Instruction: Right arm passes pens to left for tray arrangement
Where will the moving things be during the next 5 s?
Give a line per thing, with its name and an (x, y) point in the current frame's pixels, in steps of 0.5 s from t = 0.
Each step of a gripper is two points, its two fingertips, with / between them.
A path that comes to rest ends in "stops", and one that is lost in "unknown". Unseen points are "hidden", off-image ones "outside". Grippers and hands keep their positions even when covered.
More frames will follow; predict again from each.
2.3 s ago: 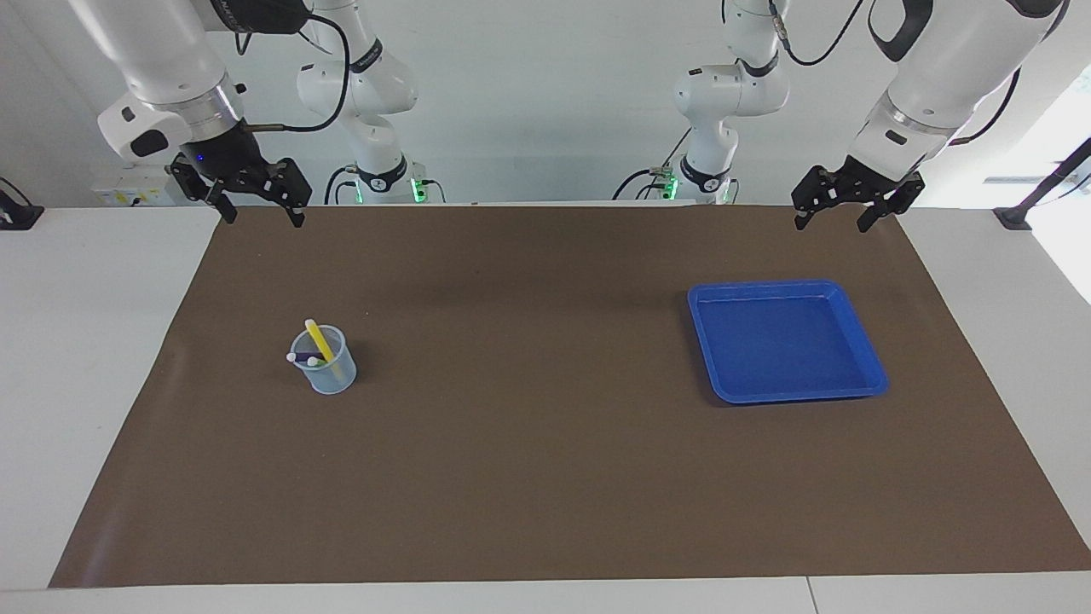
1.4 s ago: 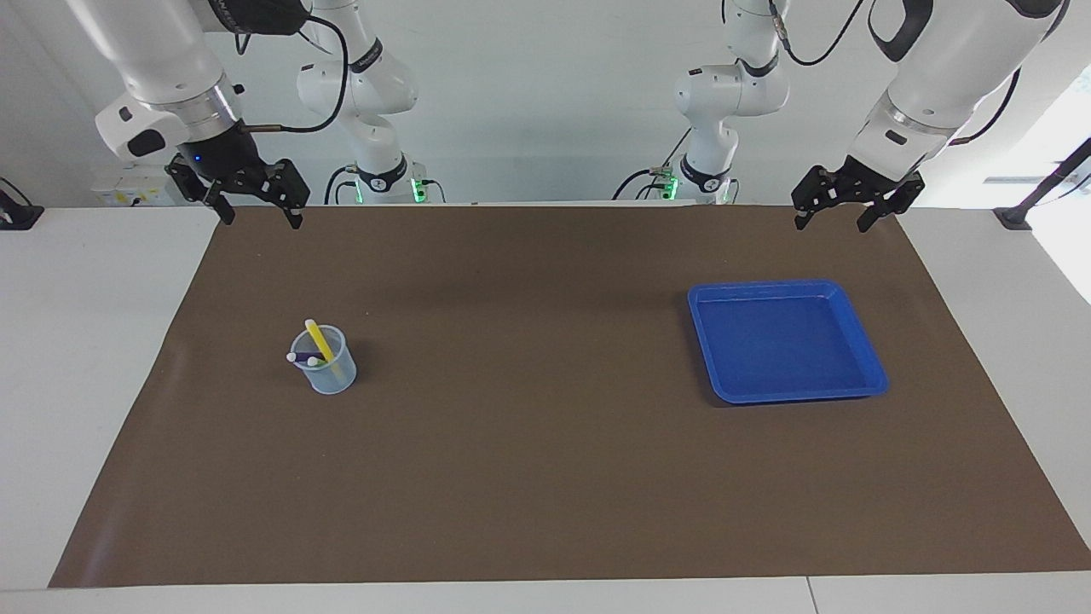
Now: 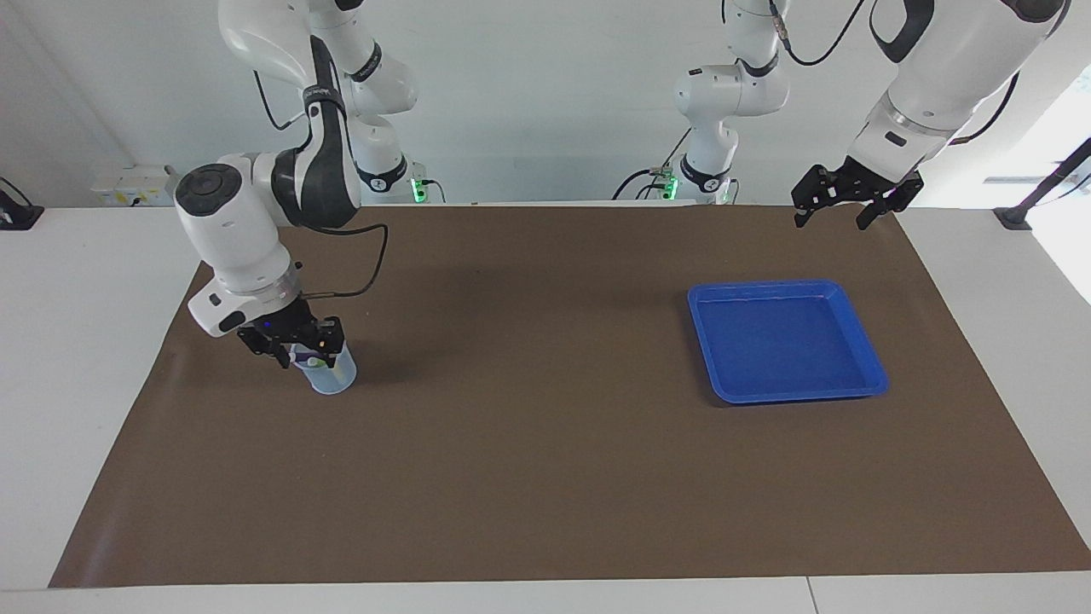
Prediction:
green pen: (324, 370) (324, 370) (324, 370) (330, 352) (346, 316) (411, 290) (523, 269) (591, 240) (612, 225) stops
purple pen: (312, 356) (319, 357) (326, 358) (333, 353) stops
robot's left gripper: (802, 222)/(859, 223) (777, 228)/(830, 230) (755, 230)/(805, 231) (710, 243)/(742, 228) (696, 266)/(696, 238) (680, 262)/(661, 226) (675, 251)/(651, 211) (672, 257)/(652, 214) (643, 282)/(624, 235) (661, 275)/(640, 226) (645, 259)/(628, 208)
robot's right gripper: (288, 364)/(332, 363) (306, 362)/(334, 360) (312, 366)/(321, 365) (291, 342)/(302, 342) (290, 296)/(301, 295) (390, 283)/(397, 285) (500, 263)/(505, 267) (564, 231)/(570, 234) (584, 217)/(591, 220) stops

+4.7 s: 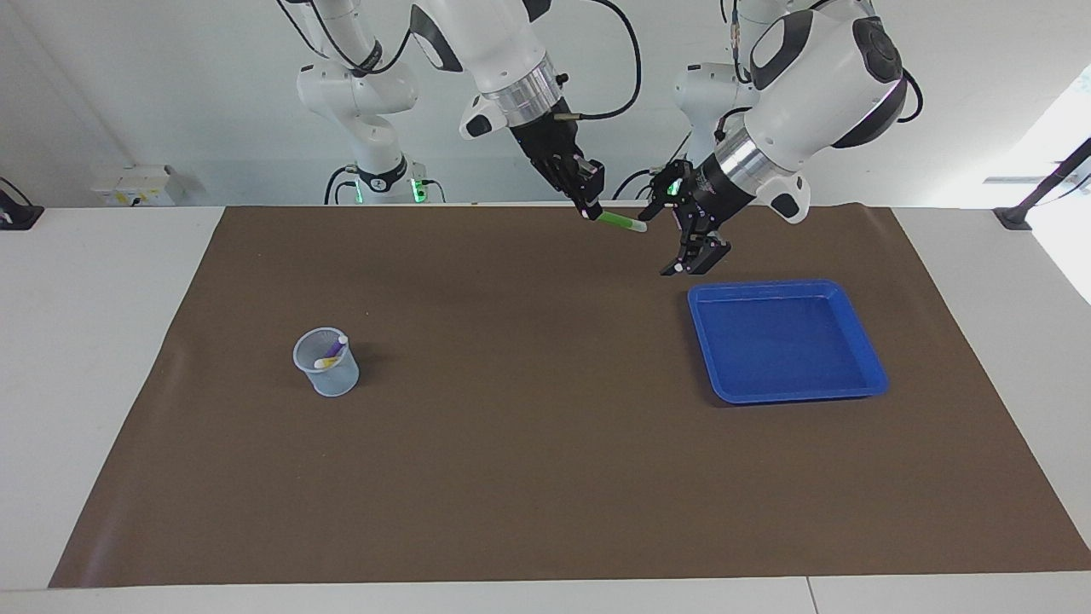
green pen: (617, 220) (615, 222) (615, 222) (615, 222) (614, 226) (613, 228) (611, 226) (610, 227) (610, 227) (612, 227) (651, 245)
robot's left gripper: (666, 272)/(645, 222) (638, 257)/(621, 206) (636, 264)/(618, 216) (629, 258)/(615, 220) (627, 256)/(615, 221) (622, 249)/(614, 227) (614, 241)/(608, 223) (610, 236)/(607, 226) (610, 235)/(607, 226) (611, 236)/(607, 226) (634, 248)/(634, 240)
robot's right gripper: (589, 212)/(597, 215) (587, 214)/(595, 217) (587, 214)/(594, 217) (587, 215)/(594, 217) (587, 215)/(594, 218) (587, 218)/(594, 220) (588, 217)/(596, 220) (591, 217)/(598, 219) (591, 217)/(598, 219) (576, 209)/(609, 220) (500, 238)/(546, 250)

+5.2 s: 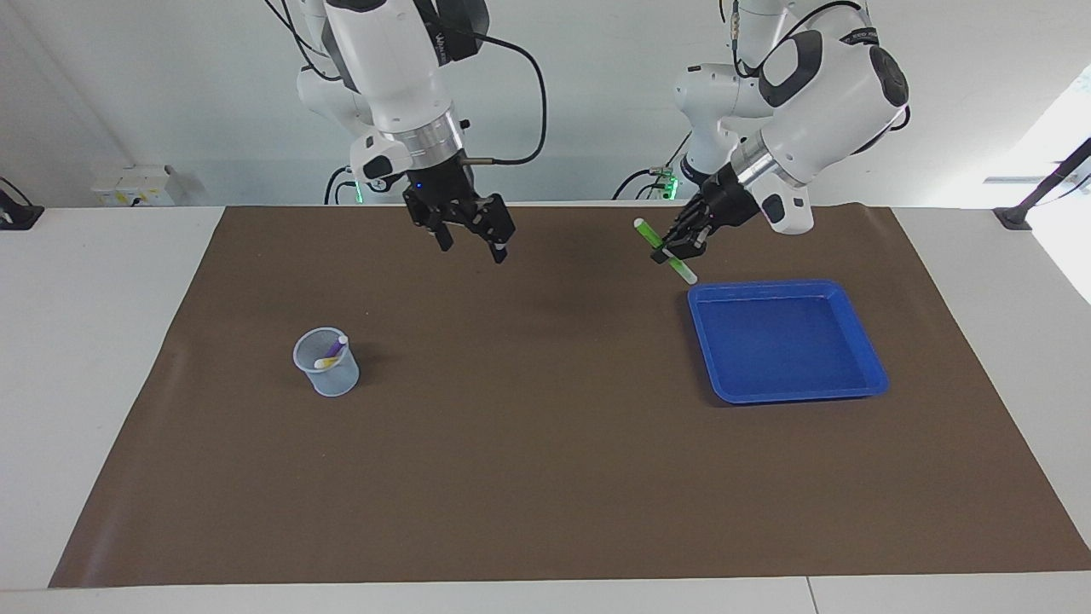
green pen: (665, 251) (735, 294) (756, 338) (758, 353) (757, 353) (754, 354) stops
purple pen: (334, 351) (334, 351) (334, 351) (334, 351) (334, 351) (333, 351) (330, 351) (329, 342) (358, 310) (443, 286) (538, 269)
robot's left gripper: (658, 259)/(660, 253) (733, 287)/(741, 285) (750, 340)/(758, 339) (753, 351)/(761, 351) (750, 349)/(758, 349) (745, 350)/(759, 349) (734, 348)/(776, 344) (752, 338)/(793, 327) (744, 298)/(779, 282) (724, 264)/(740, 241) (704, 249)/(696, 209)
robot's right gripper: (450, 248)/(500, 259) (377, 270)/(432, 282) (317, 305)/(372, 318) (309, 325)/(358, 336) (315, 337)/(355, 345) (324, 342)/(347, 345) (332, 344)/(343, 345) (322, 338)/(332, 340) (342, 290)/(353, 293) (419, 266)/(427, 268) (515, 249)/(520, 253)

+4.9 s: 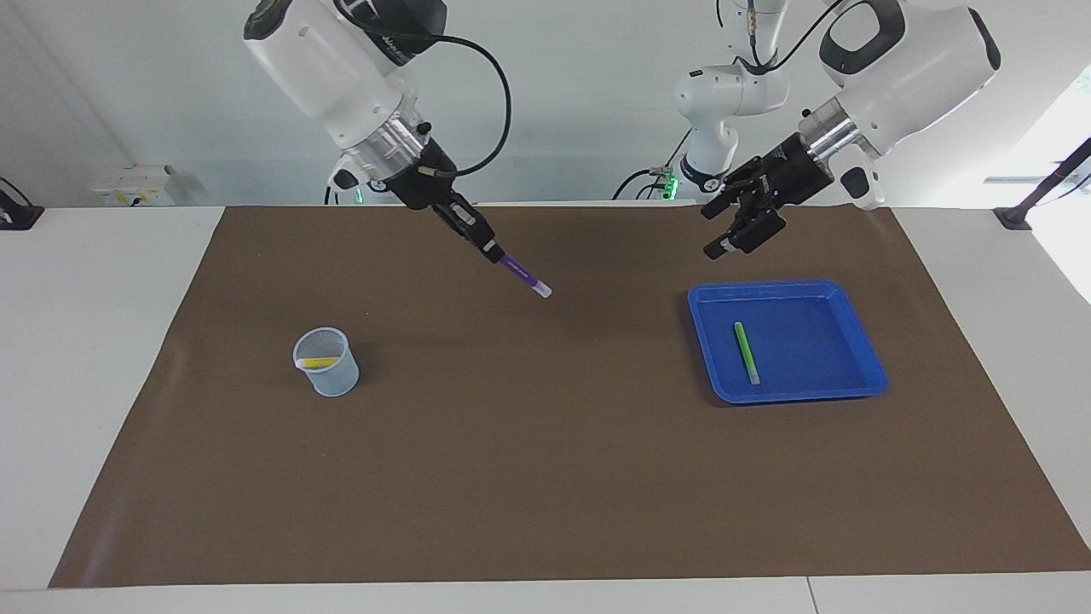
purple pen: (522, 275) (601, 250) (628, 235) (634, 232) (637, 232) (638, 231) (639, 230) (641, 228) (644, 228) (664, 236) (739, 259)
robot's left gripper: (711, 253)/(707, 217) (682, 242)/(666, 197) (648, 248)/(633, 204) (645, 247)/(629, 206) (640, 250)/(624, 212) (635, 246)/(621, 215) (628, 240)/(622, 226) (629, 237)/(626, 230) (629, 236)/(626, 229) (651, 245)/(649, 239) (728, 266)/(732, 261)
robot's right gripper: (491, 254)/(497, 258) (574, 231)/(579, 236) (602, 214)/(608, 218) (606, 212)/(611, 216) (608, 211)/(614, 216) (609, 211)/(614, 215) (610, 210)/(615, 215) (610, 210)/(616, 214) (593, 213)/(611, 227) (473, 253)/(511, 274) (348, 286)/(386, 309)

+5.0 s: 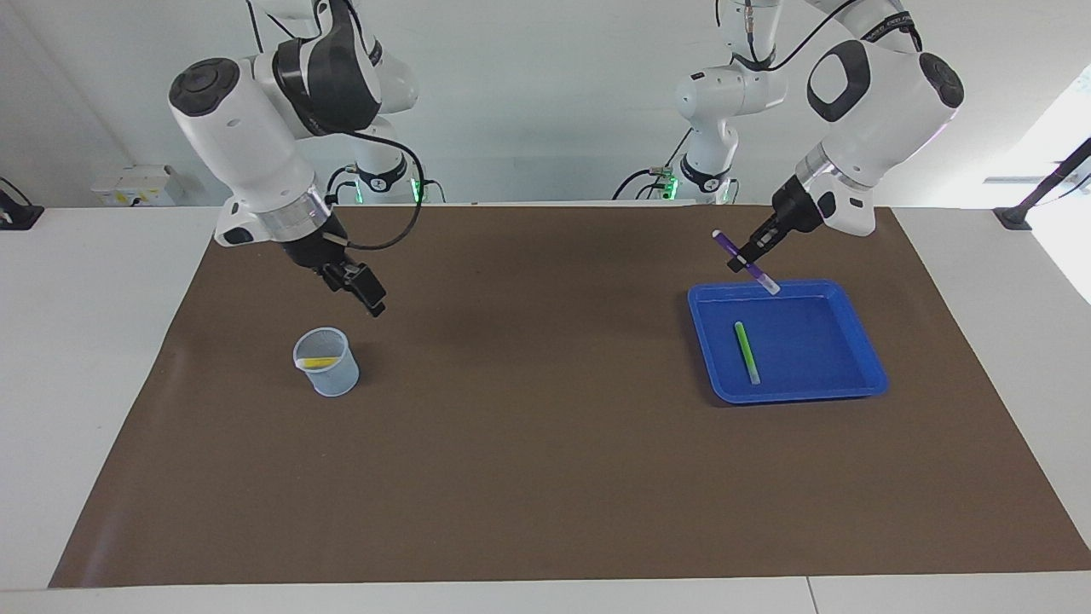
purple pen: (745, 261) (803, 303) (796, 339) stops
yellow pen: (319, 362) (319, 362) (319, 362) (319, 362) (319, 354) (319, 344) (353, 321) (431, 309) (533, 294) (619, 262) (652, 237)
robot's left gripper: (734, 267)/(738, 263) (794, 307)/(801, 305) (788, 343)/(796, 341) (789, 342)/(796, 340) (780, 344)/(807, 338) (777, 343)/(818, 334) (783, 340)/(824, 330) (790, 307)/(819, 286) (743, 268)/(742, 229) (707, 248)/(687, 205) (684, 236)/(658, 199)
robot's right gripper: (342, 288)/(380, 311) (302, 323)/(336, 345) (280, 346)/(308, 359) (287, 357)/(312, 368) (296, 366)/(308, 371) (292, 358)/(300, 361) (292, 316)/(302, 319) (380, 302)/(388, 305) (496, 303)/(499, 307) (581, 261)/(585, 266) (616, 237)/(621, 241)

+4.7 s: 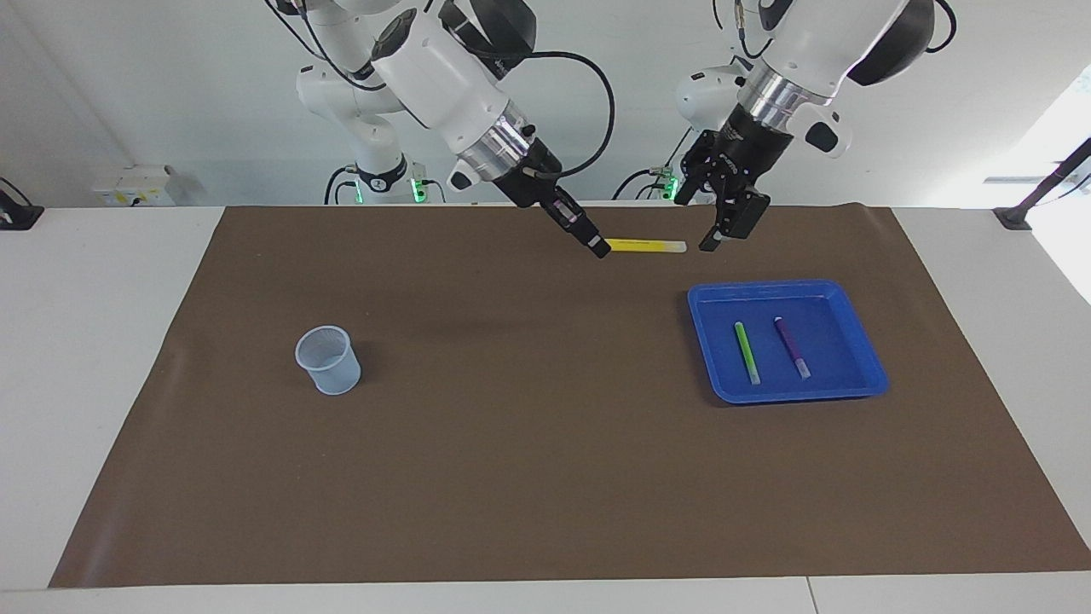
yellow pen: (643, 246) (658, 232) (663, 227) (661, 229) (660, 230) (661, 229) (666, 233) (695, 246) (756, 269) (801, 303) (826, 332)
robot's left gripper: (706, 247)/(682, 205) (675, 234)/(650, 197) (679, 253)/(649, 215) (675, 253)/(647, 215) (665, 248)/(651, 229) (660, 244)/(654, 236) (664, 247)/(658, 239) (697, 261)/(693, 253) (750, 281)/(753, 275) (804, 307)/(810, 303) (823, 342)/(831, 340)
robot's right gripper: (601, 249)/(605, 253) (620, 234)/(625, 238) (624, 230)/(629, 234) (622, 232)/(627, 236) (622, 233)/(627, 236) (622, 235)/(627, 239) (617, 233)/(630, 242) (502, 248)/(537, 268) (372, 291)/(419, 303) (240, 293)/(297, 302) (195, 254)/(254, 263)

